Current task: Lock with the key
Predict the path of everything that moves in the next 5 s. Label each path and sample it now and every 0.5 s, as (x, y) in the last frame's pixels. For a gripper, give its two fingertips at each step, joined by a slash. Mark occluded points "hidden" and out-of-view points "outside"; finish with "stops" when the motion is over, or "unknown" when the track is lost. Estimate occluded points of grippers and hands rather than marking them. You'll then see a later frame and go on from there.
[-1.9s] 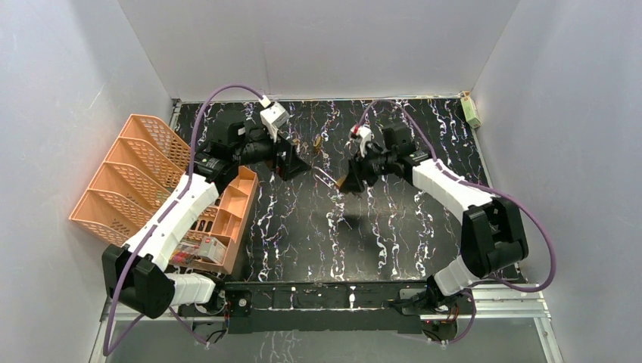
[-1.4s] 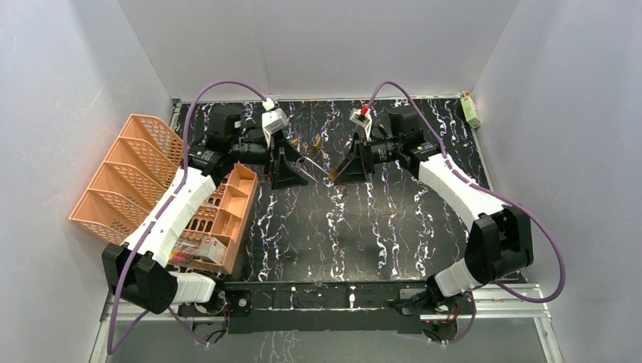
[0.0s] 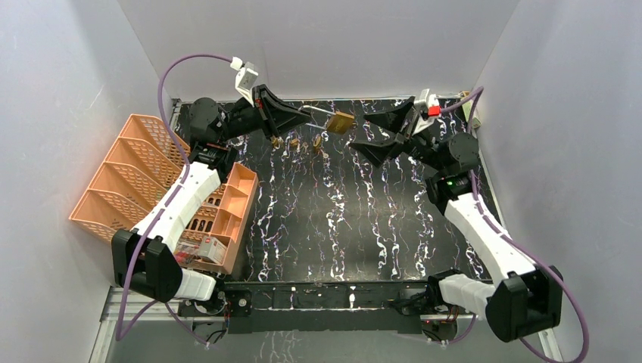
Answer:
large brass padlock: (333, 120) (334, 119) (335, 127) (335, 134) (337, 135) (335, 133) (330, 131) (324, 133) (323, 128) (322, 124) (322, 121)
small silver keys: (354, 126) (359, 126) (363, 134) (367, 143) (368, 141) (364, 137) (358, 136) (346, 145) hidden hidden hidden
robot's left gripper: (311, 115)/(312, 116) (311, 112)/(311, 114) (308, 112)/(308, 114) (293, 100)/(299, 123) (301, 120)/(302, 132) (303, 122)/(303, 131) (311, 128)/(311, 130) (313, 119)/(313, 121) (312, 112)/(312, 114) (312, 108)/(312, 110) (310, 105)/(310, 107)
robot's right gripper: (351, 140)/(363, 116) (344, 130)/(350, 108) (337, 119)/(337, 119) (344, 124)/(344, 124) (344, 122)/(344, 122) (341, 121)/(341, 121) (334, 118)/(334, 118) (341, 132)/(338, 109) (332, 141)/(333, 118) (316, 140)/(316, 117) (318, 142)/(322, 117)

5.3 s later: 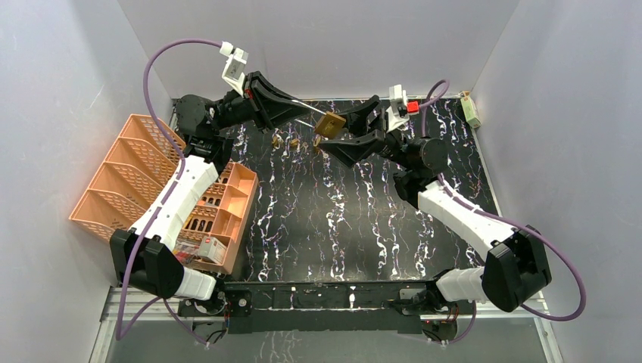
large brass padlock: (321, 120) (319, 120) (316, 118) (317, 123) (319, 135) (316, 139) (316, 138) (316, 136) (314, 126) (314, 118) (317, 113)
robot's left gripper: (309, 105)/(309, 107) (309, 105)/(309, 107) (308, 102)/(308, 104) (288, 95)/(290, 117) (284, 115)/(281, 136) (286, 136)/(282, 149) (296, 149)/(291, 161) (294, 152)/(293, 155) (295, 149)/(294, 151) (293, 138)/(292, 141) (296, 136)/(295, 138)
robot's right gripper: (319, 141)/(322, 117) (313, 133)/(314, 124) (310, 125)/(309, 120) (308, 125)/(308, 121) (320, 148)/(317, 144) (320, 145)/(317, 141) (319, 145)/(317, 141) (320, 144)/(317, 140) (320, 139)/(317, 135) (315, 128)/(313, 125) (313, 124)/(311, 121)

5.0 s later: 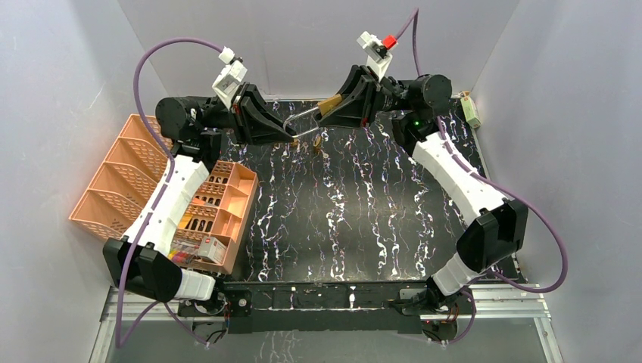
large brass padlock: (317, 114) (320, 99) (319, 100) (315, 111) (303, 134) (304, 127) (306, 112) (306, 107) (307, 105) (301, 100) (306, 106)
small silver keys: hidden (348, 80) hidden hidden (324, 159) (325, 149) (328, 128) (330, 118) hidden hidden hidden
robot's left gripper: (299, 135)/(298, 138) (304, 117)/(303, 119) (301, 114)/(301, 116) (293, 109)/(293, 111) (296, 107)/(296, 109) (295, 100)/(296, 102) (292, 86)/(292, 88) (292, 85)/(292, 87) (292, 82)/(293, 84) (288, 76)/(289, 78) (286, 90)/(282, 121)
robot's right gripper: (315, 122)/(312, 118) (312, 103)/(311, 98) (309, 103)/(309, 97) (305, 121)/(305, 116) (296, 141)/(295, 138) (306, 152)/(306, 136) (310, 135)/(310, 115) (307, 120)/(306, 98) (299, 120)/(297, 100) (292, 100)/(291, 96) (313, 104)/(311, 100)

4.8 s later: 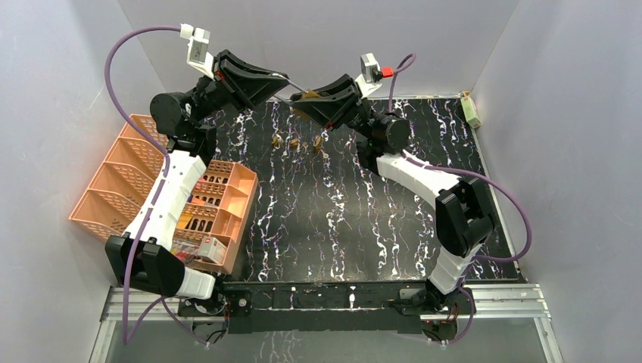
large brass padlock: (300, 99) (314, 115) (317, 120) (316, 117) (316, 114) (318, 113) (320, 112) (321, 112) (320, 112) (319, 108) (318, 102)
robot's left gripper: (289, 77)/(289, 79) (285, 104)/(279, 135) (288, 122)/(281, 142) (298, 124)/(292, 139) (297, 127)/(294, 136) (298, 128)/(298, 130) (303, 127)/(302, 130) (304, 127)/(303, 129) (305, 125)/(304, 128) (307, 125)/(306, 128) (310, 119)/(309, 122)
robot's right gripper: (293, 100)/(292, 96) (317, 118)/(315, 114) (319, 128)/(316, 124) (317, 123)/(314, 119) (317, 121)/(314, 118) (317, 119)/(315, 116) (318, 119)/(315, 114) (318, 119)/(315, 115) (317, 120)/(314, 115) (316, 120)/(313, 116) (312, 117)/(309, 113)

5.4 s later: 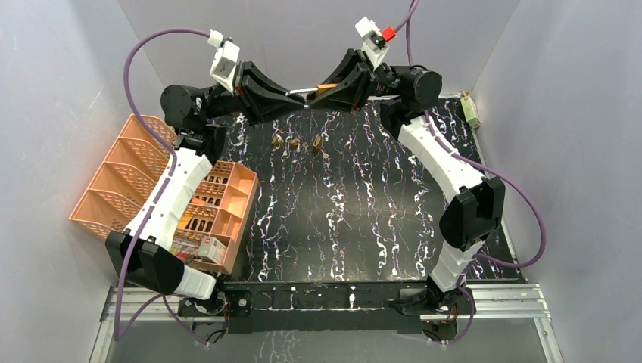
large brass padlock: (317, 97) (317, 103) (317, 108) (318, 113) (321, 115) (325, 117) (310, 114) (293, 112) (301, 113) (305, 113) (307, 115)
small silver keys: hidden hidden hidden (345, 138) (348, 139) (349, 136) (328, 131) (304, 130) (308, 132) (313, 132) (317, 134)
robot's left gripper: (310, 102)/(310, 105) (312, 83)/(313, 85) (312, 96)/(314, 99) (305, 90)/(315, 102) (299, 88)/(313, 102) (307, 99)/(309, 101) (309, 96)/(311, 99) (289, 91)/(291, 93) (298, 90)/(300, 92) (304, 90)/(306, 92) (306, 86)/(308, 88)
robot's right gripper: (305, 106)/(303, 101) (296, 101)/(295, 96) (303, 115)/(303, 110) (308, 119)/(308, 115) (311, 120)/(311, 117) (316, 120)/(316, 117) (332, 137)/(340, 114) (338, 141)/(350, 117) (327, 148)/(334, 125) (321, 141)/(322, 121) (311, 141)/(312, 121)

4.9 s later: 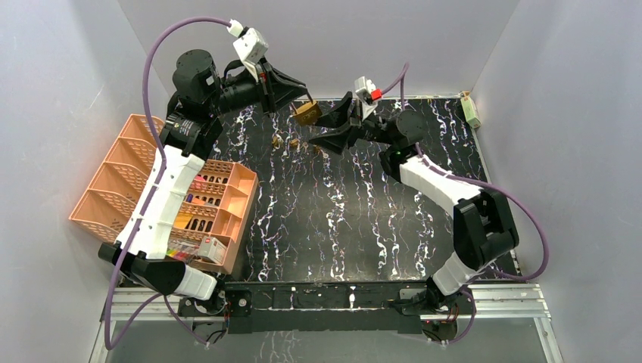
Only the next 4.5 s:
large brass padlock: (305, 110) (313, 128) (303, 103) (313, 122) (327, 143) (342, 141) hidden hidden (339, 153) (339, 150)
small silver keys: (315, 129) (322, 147) (322, 180) hidden hidden hidden hidden hidden (355, 158) (355, 157)
robot's left gripper: (306, 86)/(308, 88) (310, 102)/(311, 104) (301, 76)/(303, 79) (313, 118)/(315, 120) (337, 125)/(339, 126) (341, 130)/(343, 131) (341, 137)/(343, 138) (340, 124)/(349, 126) (331, 106)/(359, 115) (292, 93)/(320, 97)
robot's right gripper: (308, 138)/(309, 122) (319, 145)/(319, 145) (324, 180)/(324, 180) (349, 142)/(349, 142) (358, 158)/(358, 158) (361, 157)/(361, 157) (356, 158)/(356, 158) (351, 156)/(361, 158) (357, 133)/(380, 137) (384, 126)/(411, 131)

